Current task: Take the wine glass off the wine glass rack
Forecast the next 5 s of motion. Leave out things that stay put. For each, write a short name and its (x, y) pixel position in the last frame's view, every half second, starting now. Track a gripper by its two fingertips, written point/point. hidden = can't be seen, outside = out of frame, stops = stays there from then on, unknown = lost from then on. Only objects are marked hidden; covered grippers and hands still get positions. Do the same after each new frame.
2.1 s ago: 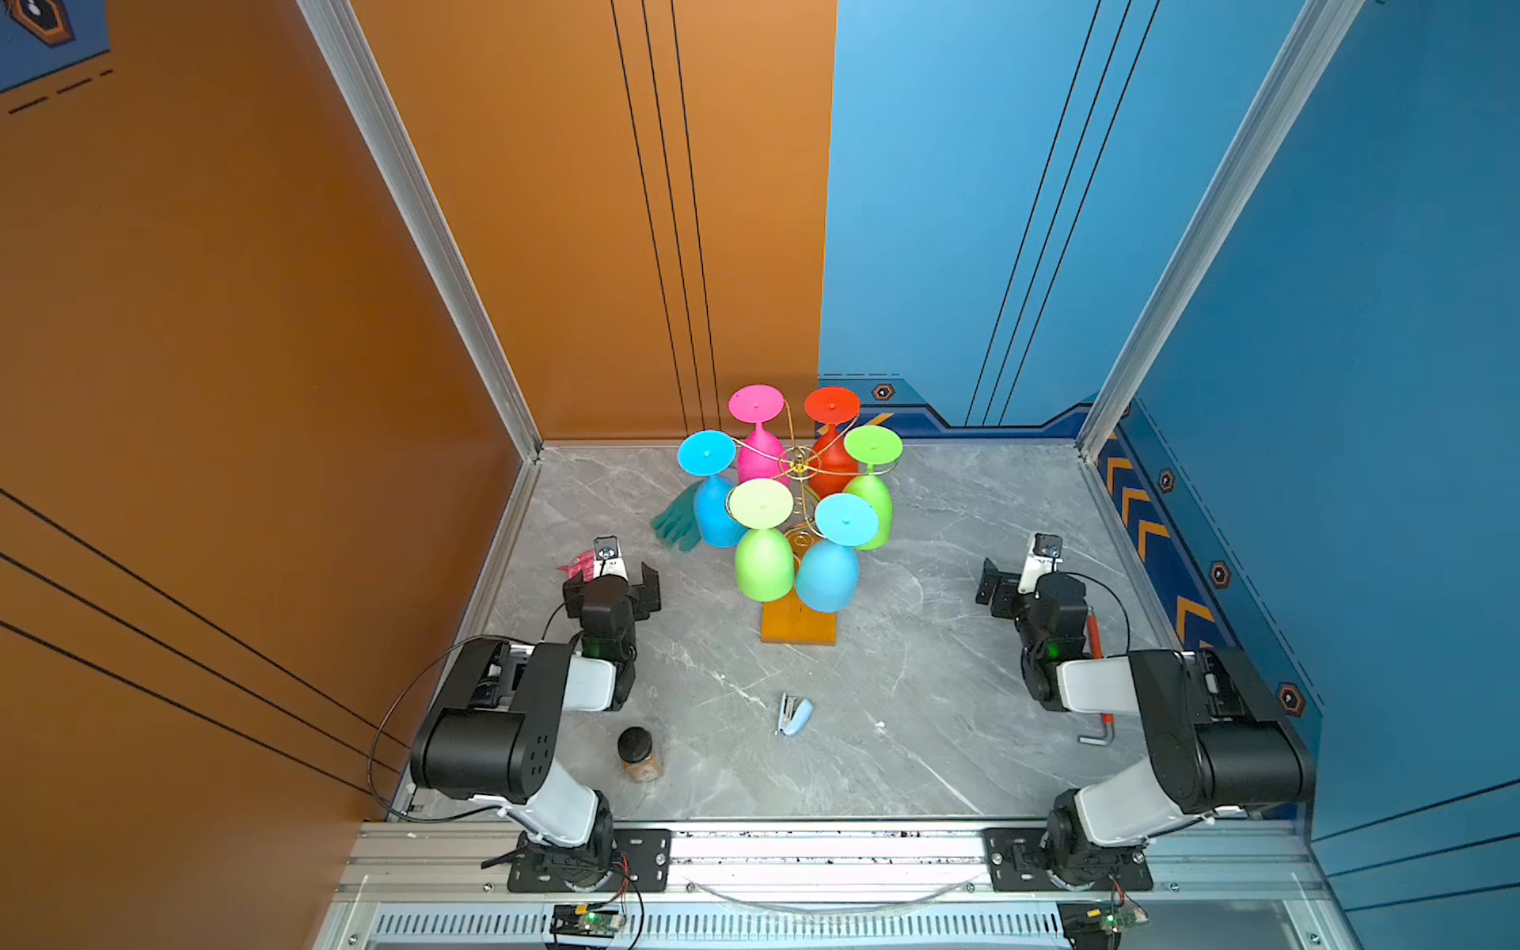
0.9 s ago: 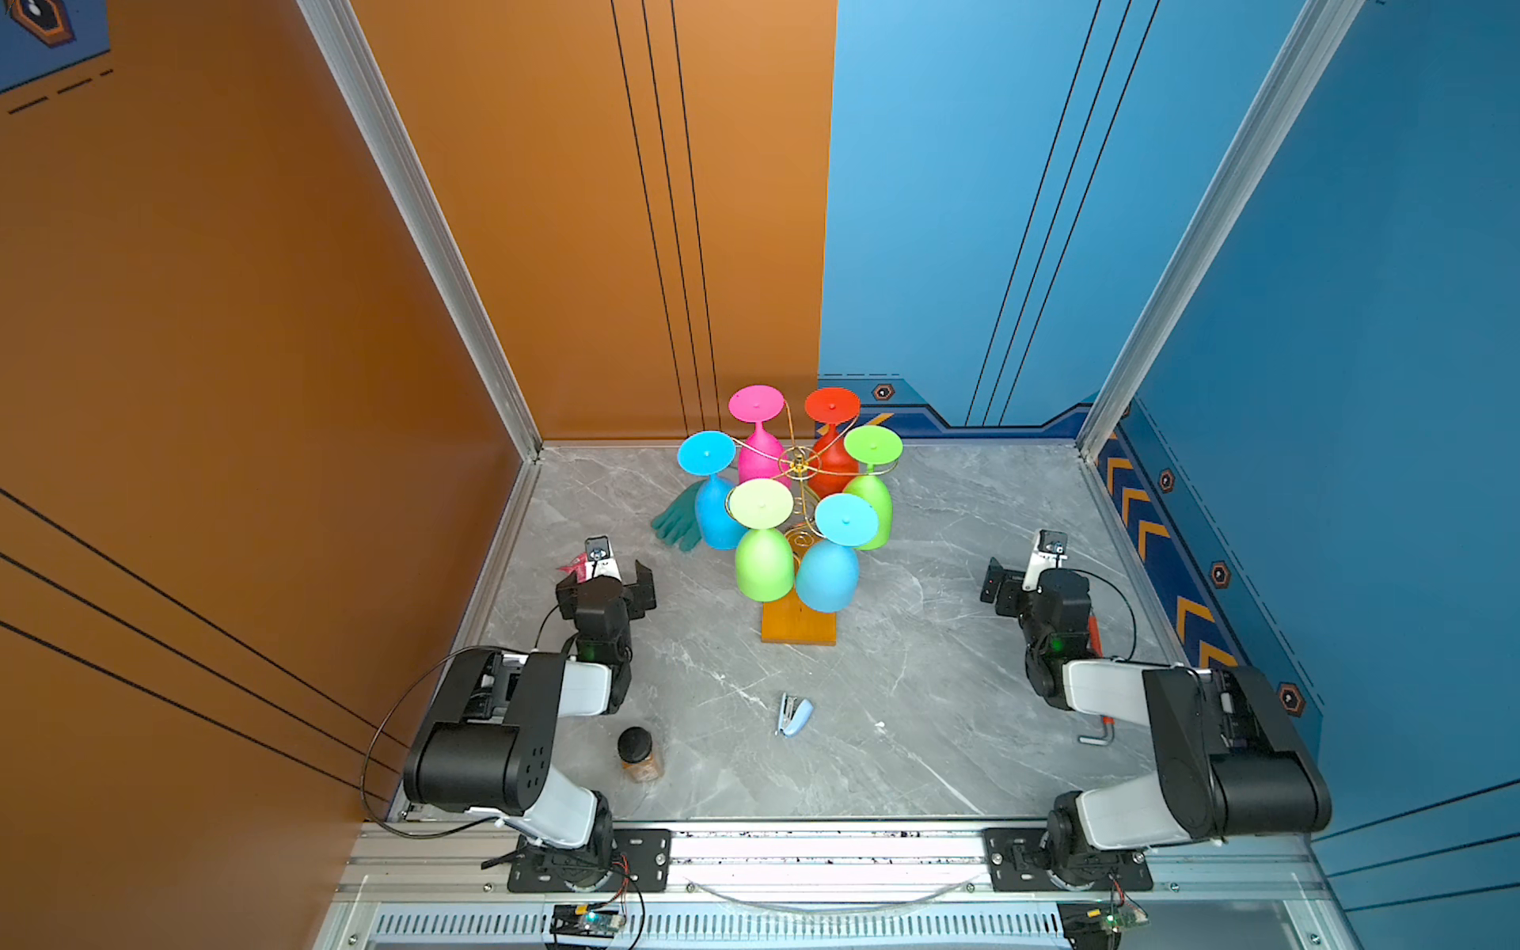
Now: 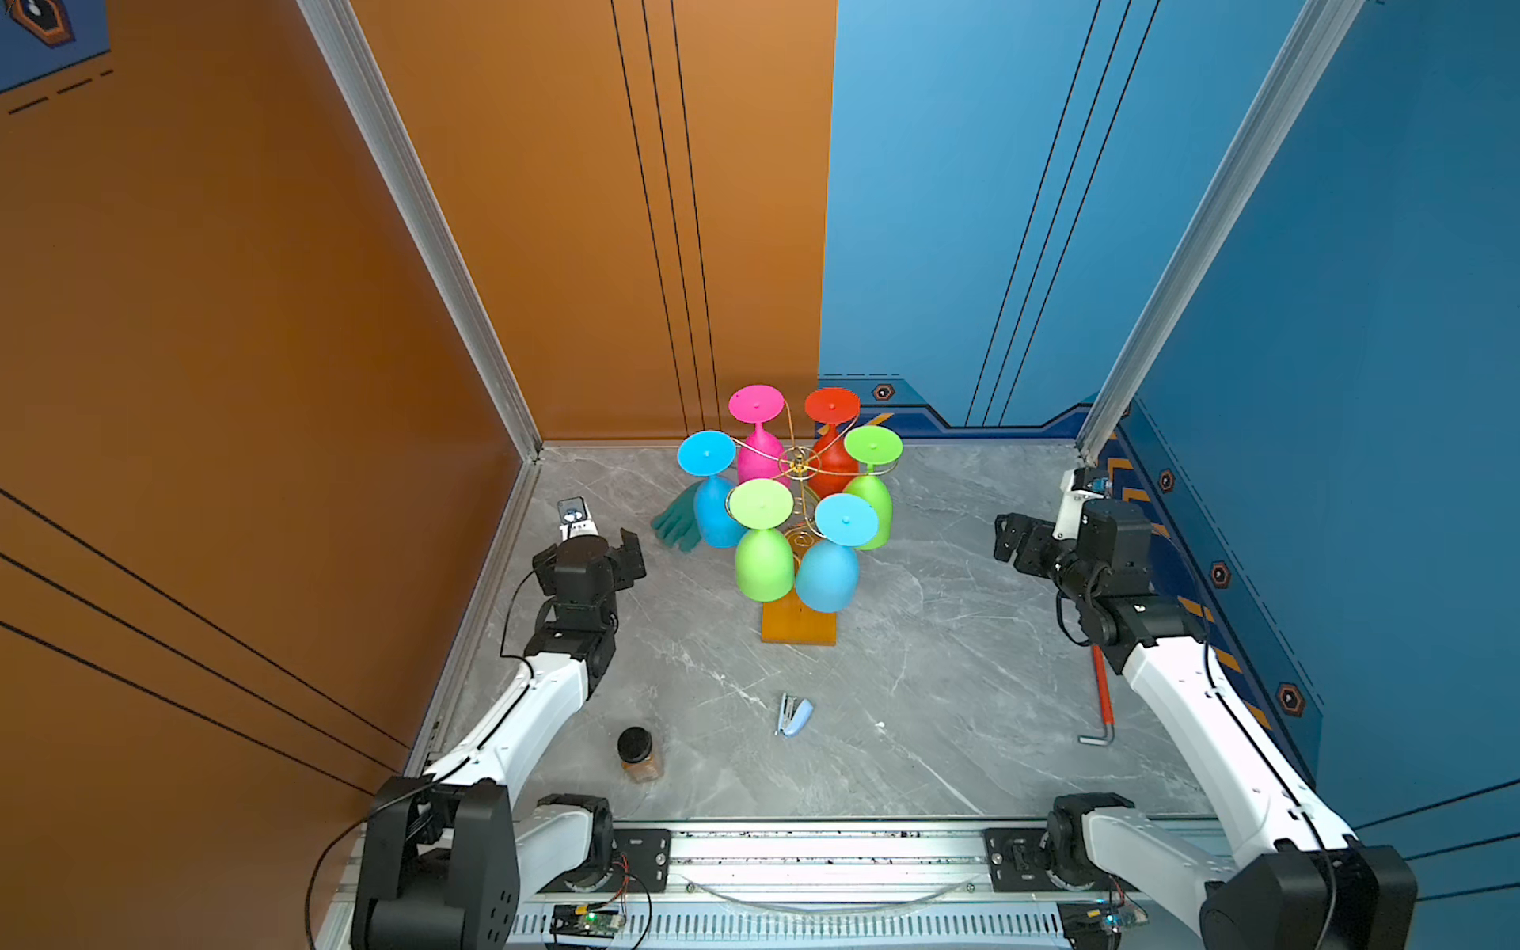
light blue wine glass: (834, 556) (834, 556) (834, 556) (834, 556) (837, 553) (839, 541) (832, 540) (823, 545) (819, 538) (817, 526) (827, 527)
robot's left gripper: (558, 547)/(621, 533) (565, 546)/(635, 537) (612, 562)/(676, 572) (626, 566)/(687, 582) (625, 565)/(686, 581) (625, 565)/(686, 581) (625, 565)/(686, 582) (625, 567)/(686, 583) (625, 567)/(686, 583) (625, 567)/(686, 584) (644, 571)/(700, 594)
robot's right gripper: (1000, 520)/(1058, 534) (963, 509)/(995, 524) (913, 508)/(923, 518) (870, 518)/(876, 524) (866, 513)/(868, 515) (866, 509)/(866, 510) (862, 507)/(862, 508) (854, 513)/(854, 513) (844, 511)/(845, 512) (846, 491)/(846, 491) (864, 483)/(864, 483)

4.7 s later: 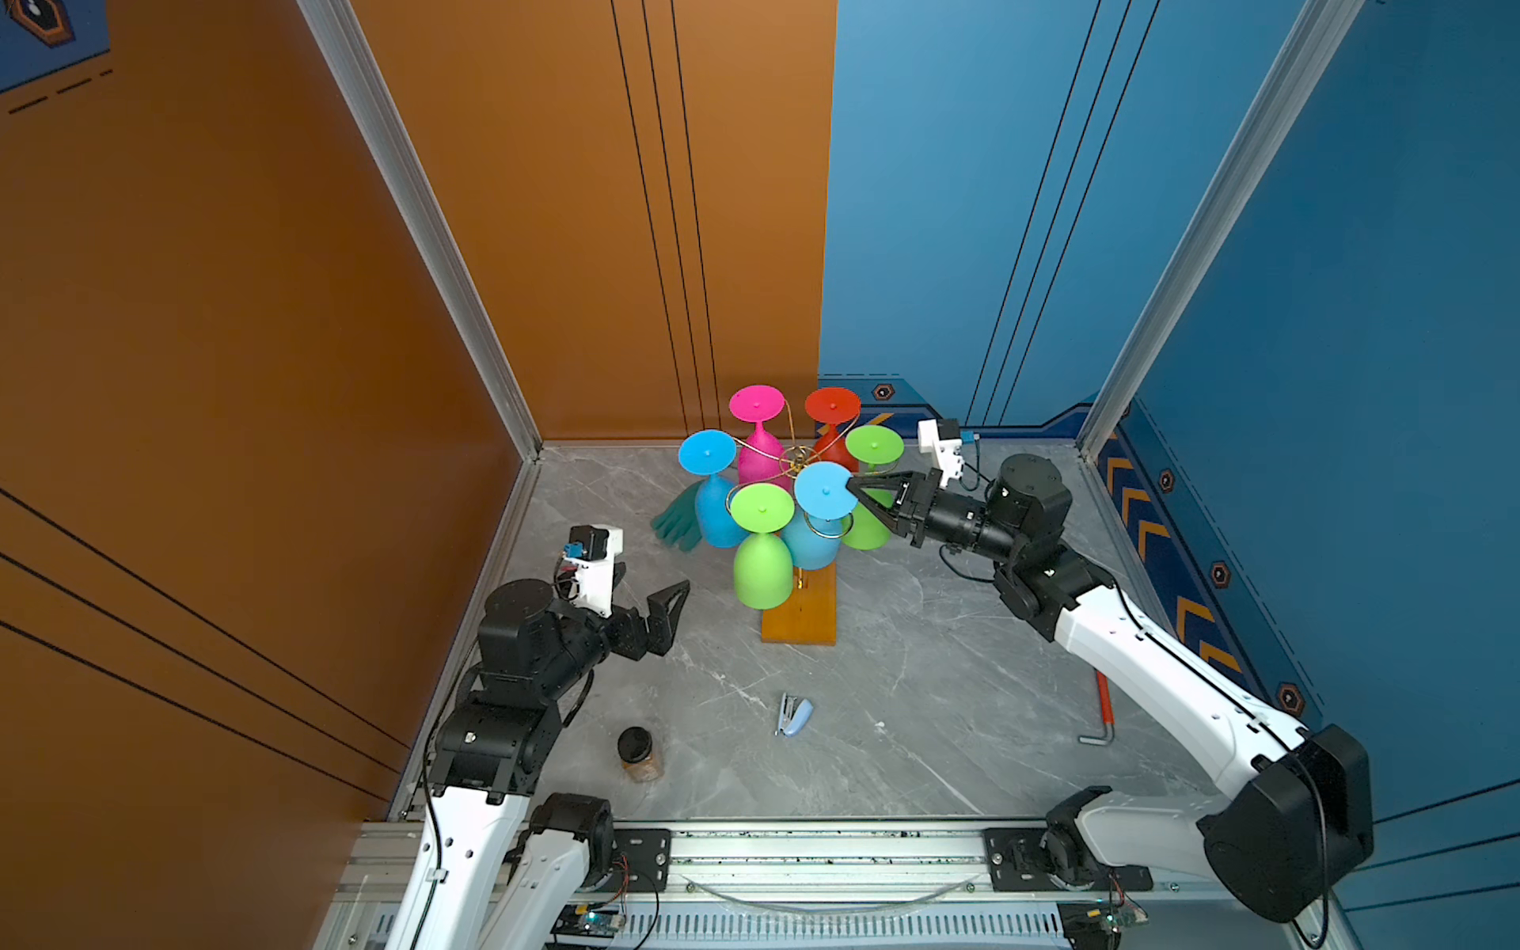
light blue wine glass: (817, 518) (834, 534) (851, 550) (864, 569) (864, 601) (864, 633) (863, 635) (863, 638) (864, 642) (863, 652) (854, 655)
robot's left gripper: (628, 567)/(688, 585) (658, 577)/(709, 602) (689, 594)/(732, 621) (728, 612)/(766, 634) (791, 621)/(818, 640) (822, 622)/(839, 636) (842, 634)/(851, 641) (845, 637)/(849, 640) (849, 641)/(850, 642) (857, 674)/(858, 676) (852, 717)/(853, 720)
robot's right gripper: (849, 484)/(850, 484) (870, 485)/(870, 486) (889, 499)/(889, 500) (897, 547)/(898, 548) (903, 596)/(903, 595) (887, 619)/(888, 619) (883, 622)/(883, 622) (882, 619)/(882, 619) (883, 622)/(885, 617) (908, 589)/(918, 584) (916, 581)/(933, 592)

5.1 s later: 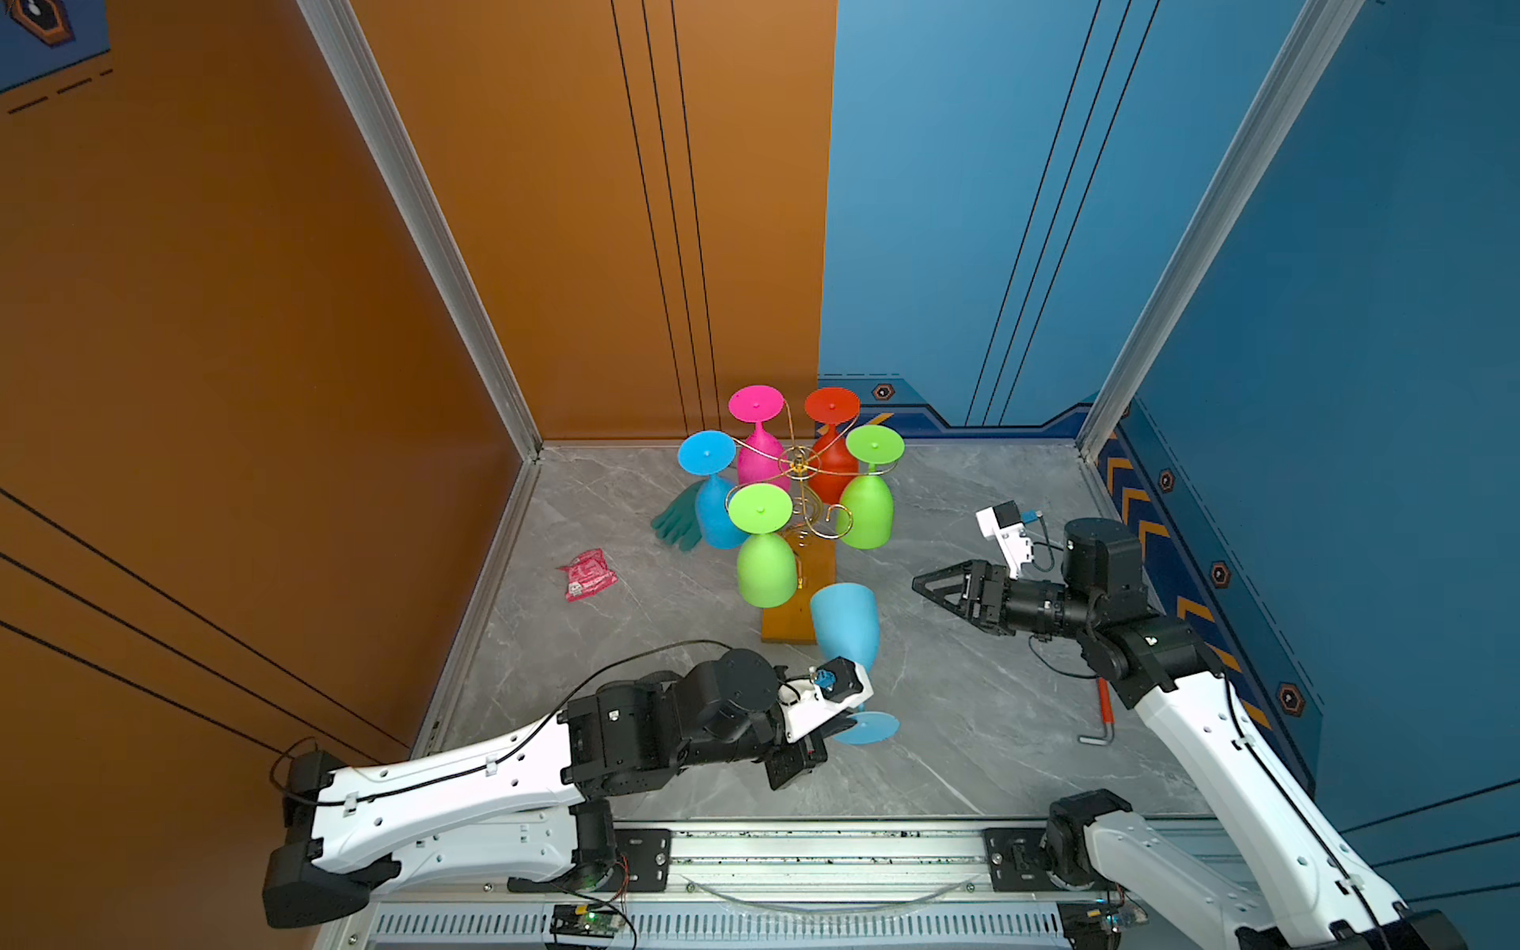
light blue wine glass: (853, 653) (850, 653) (857, 658) (856, 654) (856, 651) (862, 645) (881, 638) (899, 631) (933, 604) (943, 556) (923, 511)
robot's left gripper: (851, 719)/(852, 723) (836, 729)/(836, 732) (828, 729)/(828, 732) (822, 720)/(821, 723) (816, 715)/(814, 717) (808, 710)/(806, 712) (811, 698)/(799, 724) (761, 644)/(783, 697) (659, 593)/(713, 625) (623, 596)/(682, 614) (616, 596)/(675, 607)
robot's right gripper: (914, 584)/(933, 595) (914, 574)/(932, 585) (912, 576)/(930, 584) (896, 601)/(911, 604) (896, 610)/(903, 611) (901, 612)/(902, 612) (907, 610)/(907, 610) (931, 600)/(932, 600) (977, 574)/(978, 574) (982, 529)/(983, 529) (959, 474)/(960, 474)

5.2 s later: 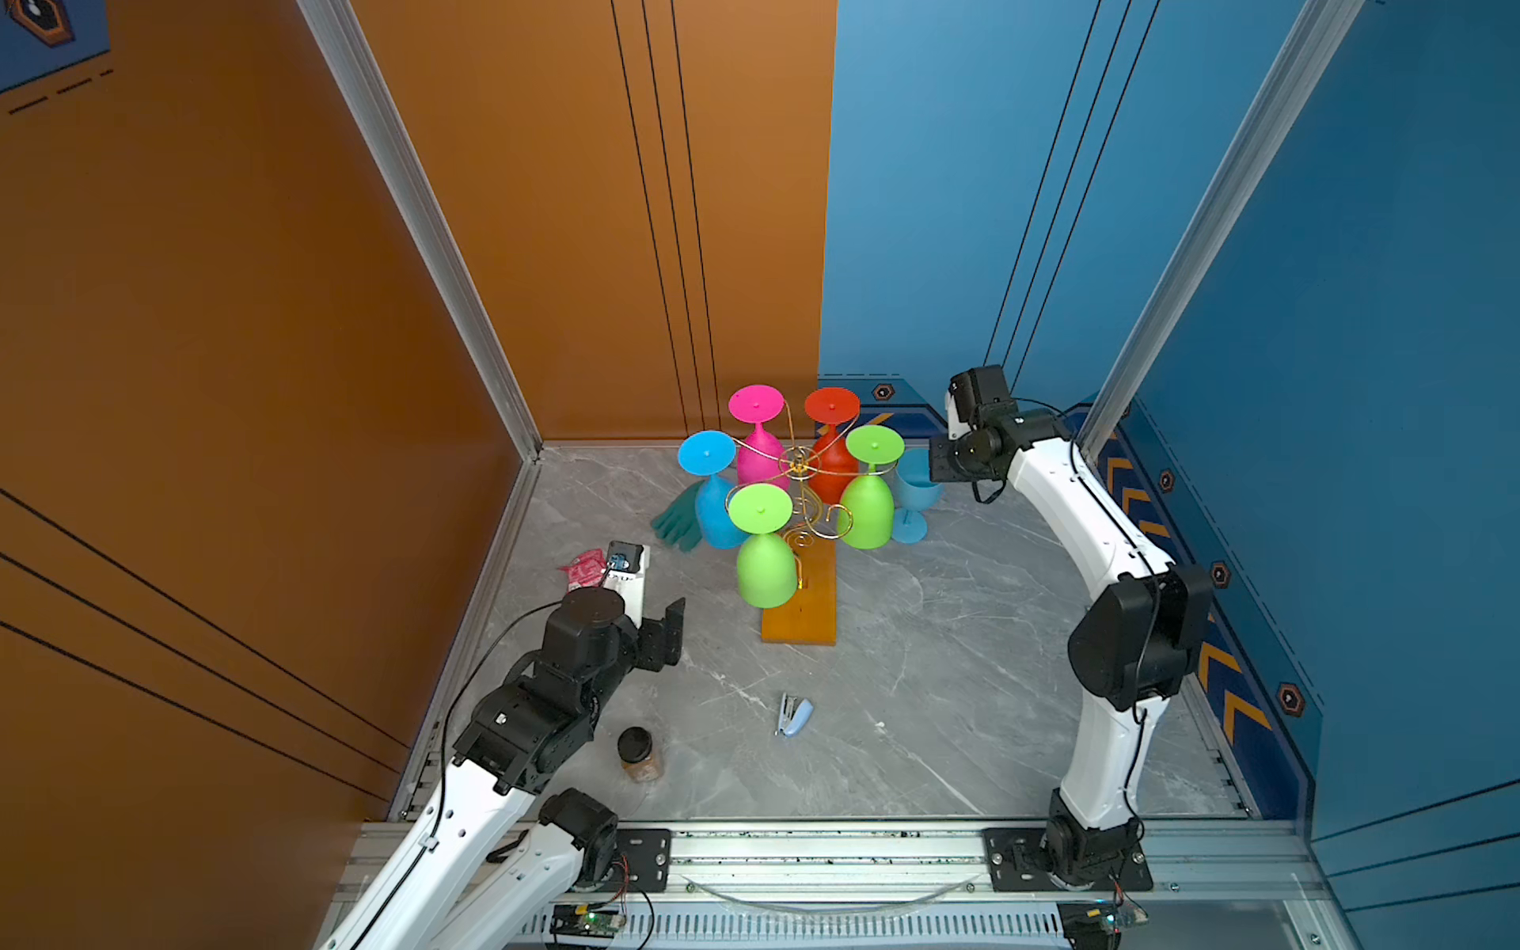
light blue wine glass: (912, 496) (896, 487) (886, 488) stops
robot's right gripper: (947, 464)/(948, 464) (926, 455)/(928, 456) (916, 464)/(916, 464) (912, 465)/(915, 465) (900, 466)/(923, 466) (907, 431)/(951, 433) (926, 430)/(965, 438) (925, 421)/(950, 438) (906, 423)/(920, 441) (894, 431)/(902, 442) (890, 435)/(897, 443)

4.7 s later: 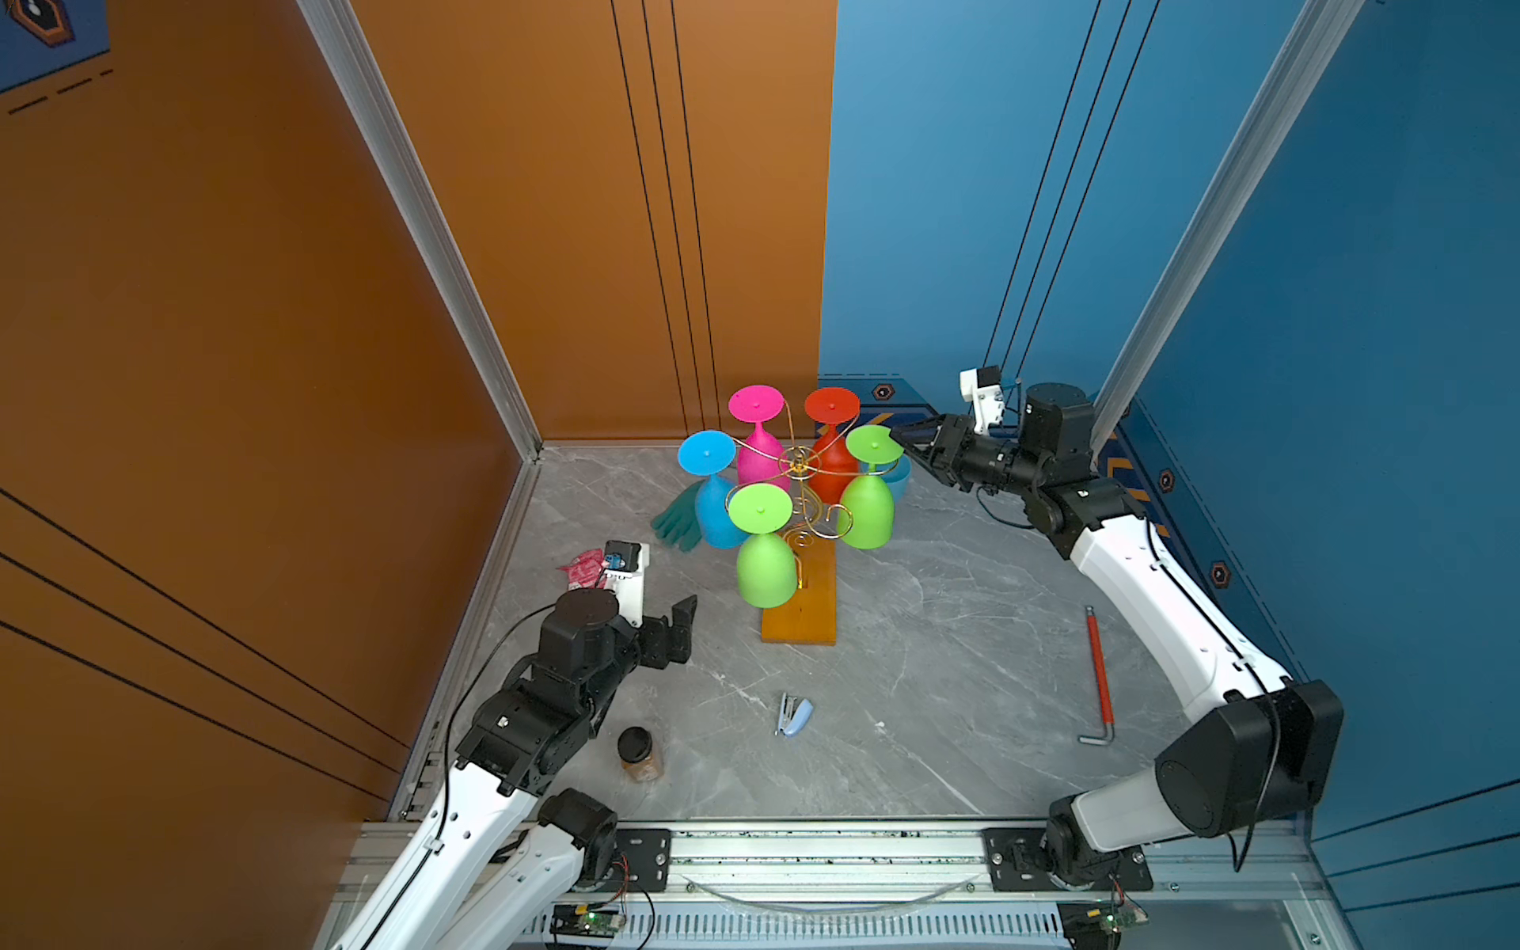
green wine glass: (869, 489) (869, 489) (874, 473) (877, 471) (880, 471) (883, 475) (871, 472) (859, 470) (857, 468) (872, 454) (903, 449)
robot's right gripper: (893, 432)/(901, 442) (888, 438)/(892, 444) (888, 437)/(889, 438) (891, 436)/(891, 437) (900, 436)/(901, 436) (903, 443)/(903, 443) (894, 441)/(894, 441) (883, 434)/(884, 434) (878, 430)/(878, 431) (896, 417)/(897, 417) (929, 415)/(929, 415)

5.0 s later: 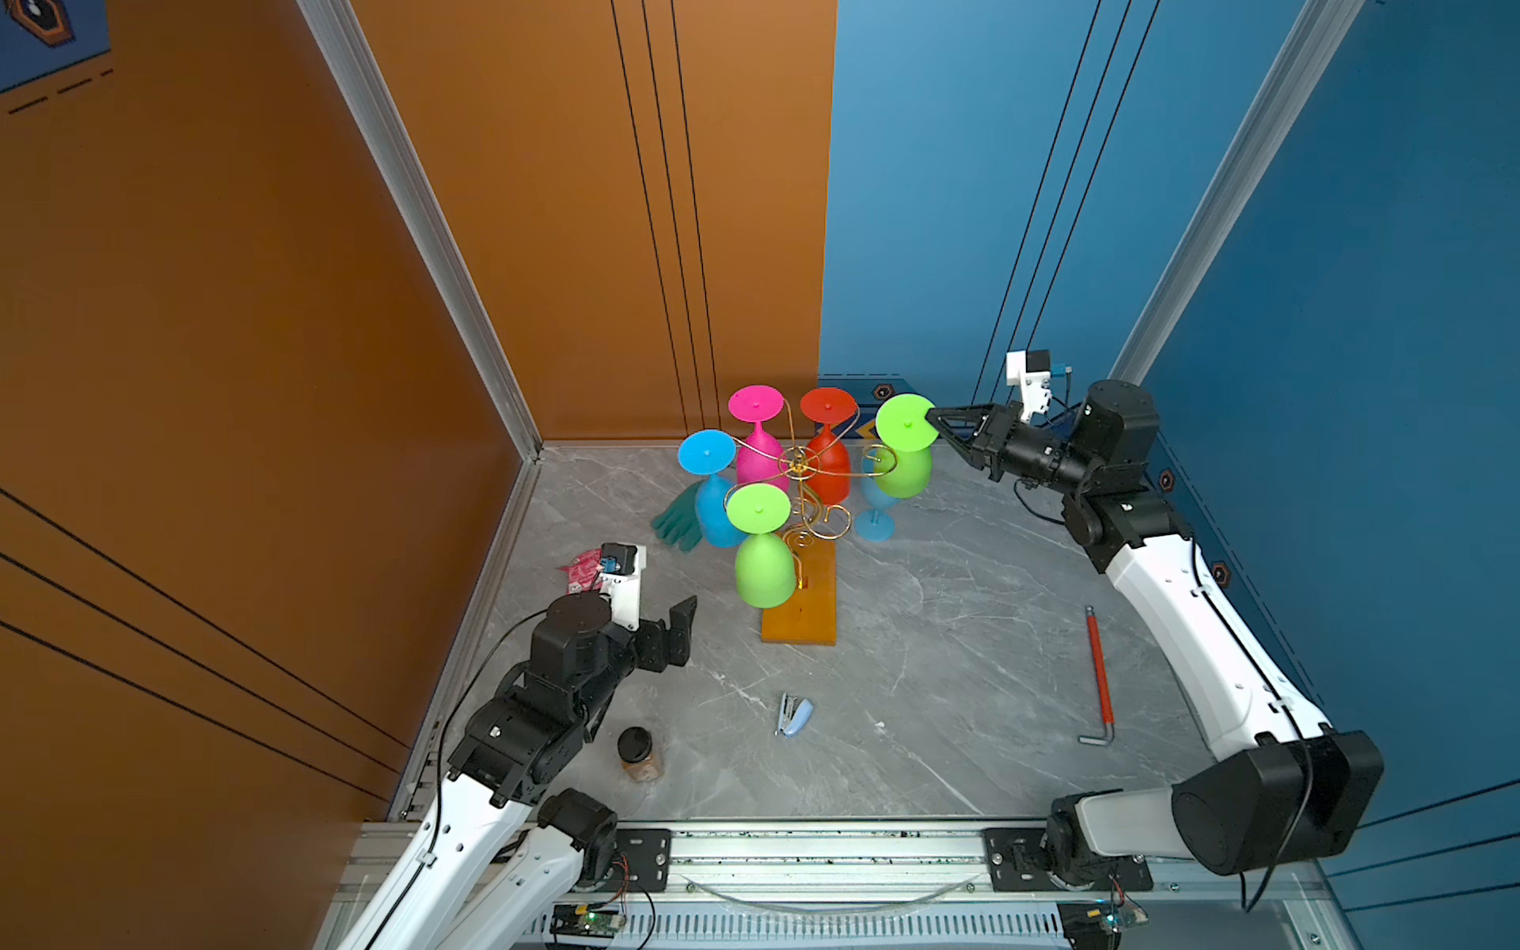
green wine glass: (903, 449) (896, 504) (888, 559) (851, 600) (825, 630) (810, 649) (810, 650) (817, 655) (829, 663) (835, 664) (842, 665)
robot's left gripper: (629, 588)/(693, 600) (641, 598)/(702, 616) (700, 611)/(744, 642) (744, 612)/(766, 638) (771, 633)/(781, 651) (790, 653)/(794, 664) (805, 668)/(806, 670) (807, 669)/(808, 671) (826, 694)/(827, 696) (842, 729)/(843, 732) (832, 740)/(832, 744)
robot's right gripper: (929, 415)/(929, 415) (948, 465)/(949, 466) (906, 544)/(906, 544) (863, 592)/(863, 592) (827, 630)/(827, 629) (818, 640)/(818, 639) (818, 642)/(818, 641) (820, 642)/(822, 638) (865, 601)/(879, 586) (901, 574)/(922, 577) (900, 575)/(923, 584)

